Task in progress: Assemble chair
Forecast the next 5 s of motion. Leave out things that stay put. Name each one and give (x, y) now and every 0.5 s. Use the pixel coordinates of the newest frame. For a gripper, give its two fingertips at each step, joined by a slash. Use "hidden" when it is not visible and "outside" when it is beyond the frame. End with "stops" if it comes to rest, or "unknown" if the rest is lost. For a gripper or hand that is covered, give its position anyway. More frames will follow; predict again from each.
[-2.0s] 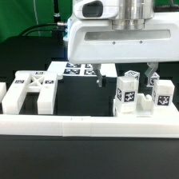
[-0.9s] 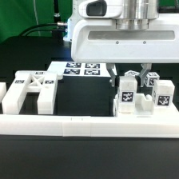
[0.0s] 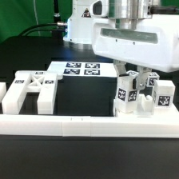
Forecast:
gripper: (125, 84)/(136, 87) (120, 83)/(140, 90) (113, 84)/(145, 90) (110, 86)/(145, 87) (110, 87)/(144, 86) (119, 87)/(134, 86) (120, 86)/(135, 87) (123, 85)/(135, 88) (122, 84)/(137, 90) (112, 84)/(143, 90) (110, 85)/(144, 88)

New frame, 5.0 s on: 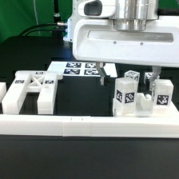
gripper: (110, 85)/(144, 88) (109, 86)/(144, 87) (118, 87)/(133, 87) (119, 86)/(135, 87) (120, 85)/(134, 88) (122, 84)/(133, 88) (117, 83)/(140, 90) (111, 84)/(144, 89) (109, 85)/(144, 88) (108, 87)/(141, 86) (117, 87)/(131, 86)

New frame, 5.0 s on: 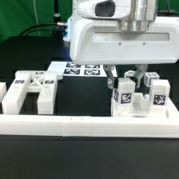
gripper: (117, 87)/(131, 86) (119, 86)/(135, 87) (120, 85)/(135, 88) (123, 84)/(133, 88) (119, 82)/(137, 89) (113, 81)/(142, 89) (112, 82)/(146, 87) (110, 84)/(144, 86) (116, 85)/(136, 85) (119, 85)/(134, 85) (115, 83)/(130, 86)

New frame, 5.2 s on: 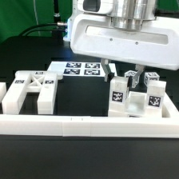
gripper: (114, 83)/(129, 85) (105, 81)/(136, 87) (94, 63)/(126, 64) (93, 63)/(125, 64) (88, 65)/(119, 66) (87, 76)/(116, 78) (89, 78)/(119, 79) (96, 79)/(125, 81) (101, 84)/(131, 85) (103, 89)/(135, 92) (101, 96)/(132, 98)

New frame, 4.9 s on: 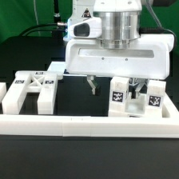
white chair leg: (119, 94) (119, 94) (119, 94) (109, 82) (100, 71) (101, 80) (98, 82) (90, 85) (89, 91) (89, 93) (89, 93)
white chair seat: (135, 106) (135, 106) (135, 106) (126, 94) (119, 78) (121, 76) (117, 71) (110, 72) (112, 77) (114, 79) (114, 79)
gripper: (100, 94)/(132, 97) (98, 102)/(129, 105) (103, 107)/(118, 108) (105, 96)/(106, 96) (96, 81)/(97, 81) (97, 76)/(99, 76) (94, 69)/(95, 69) (87, 71)/(89, 71) (71, 77)/(95, 78) (61, 71)/(89, 70) (56, 76)/(86, 75)

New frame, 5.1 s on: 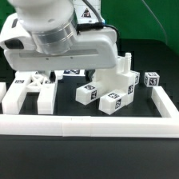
white chair backrest: (33, 90) (33, 90) (33, 90) (33, 90) (33, 90) (31, 91) (32, 58) (34, 45) (57, 37) (81, 29) (93, 29)
gripper: (56, 79)/(86, 78) (33, 86)/(65, 85) (30, 91)/(61, 90) (30, 101)/(60, 101) (32, 103)/(58, 103) (38, 101)/(51, 101) (40, 70)/(54, 69) (40, 56)/(54, 55) (42, 55)/(54, 55) (60, 40)/(72, 41) (90, 37)/(103, 38)

